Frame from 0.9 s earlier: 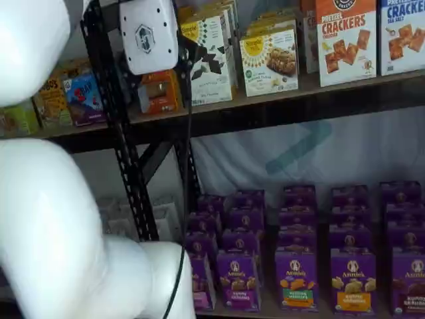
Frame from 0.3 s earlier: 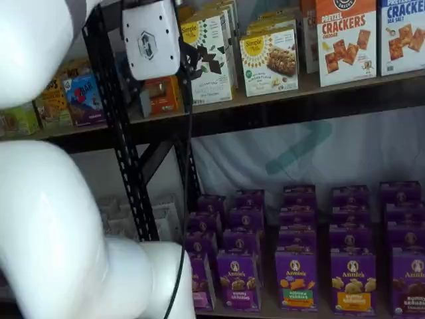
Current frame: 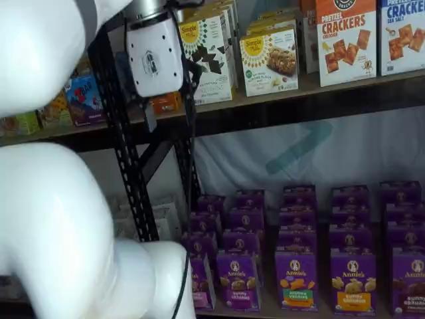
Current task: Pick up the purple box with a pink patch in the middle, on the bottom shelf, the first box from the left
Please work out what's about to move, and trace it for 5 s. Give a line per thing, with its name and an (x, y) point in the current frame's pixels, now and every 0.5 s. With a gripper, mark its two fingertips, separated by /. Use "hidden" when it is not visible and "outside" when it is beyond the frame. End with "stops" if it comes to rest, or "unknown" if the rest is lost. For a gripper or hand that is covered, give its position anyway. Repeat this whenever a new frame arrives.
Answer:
gripper: (153, 126)/(190, 120) (158, 153)/(193, 151) (165, 180)/(197, 179) (168, 204)/(198, 204) (168, 219)/(197, 219) (170, 229)/(198, 230) (176, 234)/(203, 234) (179, 244)/(205, 244) (180, 249)/(206, 249) (178, 252)/(203, 252) (173, 252)/(197, 253)

